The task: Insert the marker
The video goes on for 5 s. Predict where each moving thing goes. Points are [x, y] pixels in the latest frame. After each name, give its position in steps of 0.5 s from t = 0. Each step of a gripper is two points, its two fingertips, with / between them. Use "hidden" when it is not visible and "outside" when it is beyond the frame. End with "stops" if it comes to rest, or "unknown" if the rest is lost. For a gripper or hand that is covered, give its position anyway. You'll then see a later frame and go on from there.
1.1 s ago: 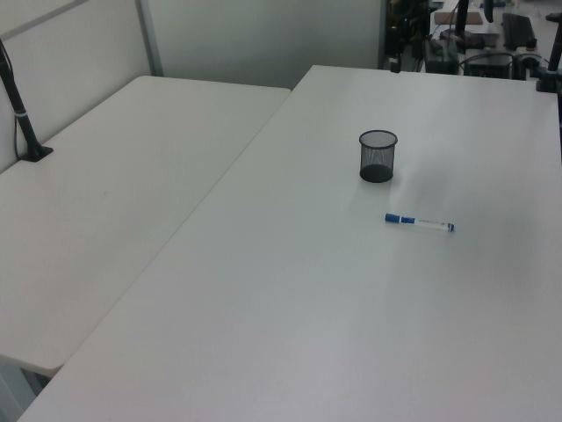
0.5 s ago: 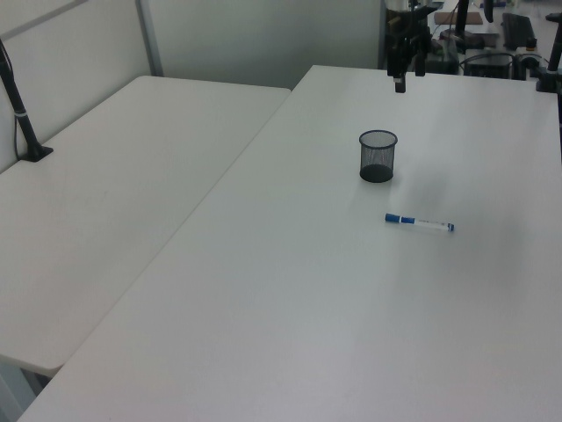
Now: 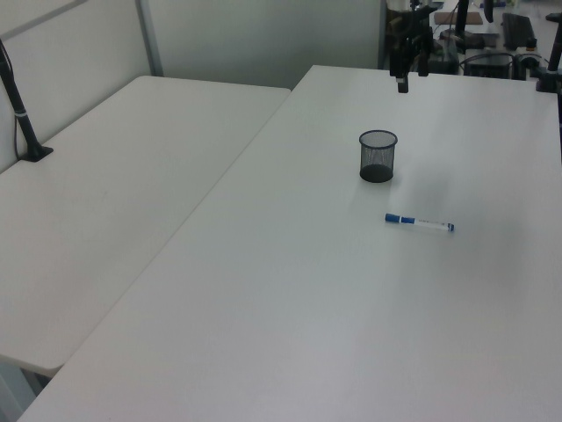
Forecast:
blue and white marker: [420, 222] [420, 222] [420, 222] [420, 222] [420, 222] [420, 222] [420, 222] [420, 222] [401, 151] [387, 86] [372, 101]
gripper: [423, 78]/[404, 93] [417, 80]/[398, 94] [406, 94]/[387, 107] [395, 126]/[379, 142] [398, 173]/[388, 192] [403, 201]/[397, 218] [403, 218]/[401, 226] [402, 219]/[401, 223] [379, 135]/[377, 139] [378, 69]/[375, 71] [363, 91]/[360, 93]

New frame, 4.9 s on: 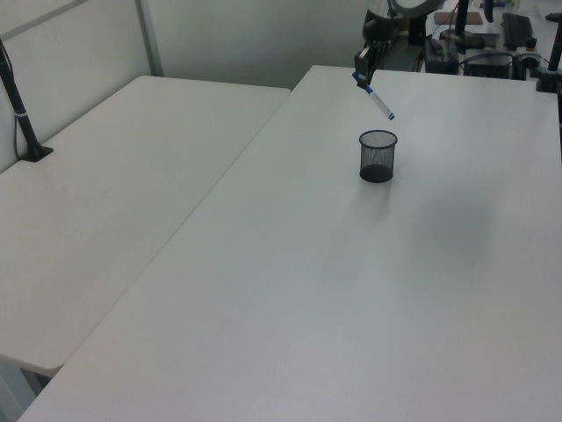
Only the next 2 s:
blue and white marker: [373, 96] [366, 123] [373, 148] stops
gripper: [365, 86]/[362, 88] [356, 112]/[353, 115] [359, 119]/[353, 124] [393, 92]/[377, 105] [423, 65]/[408, 78]

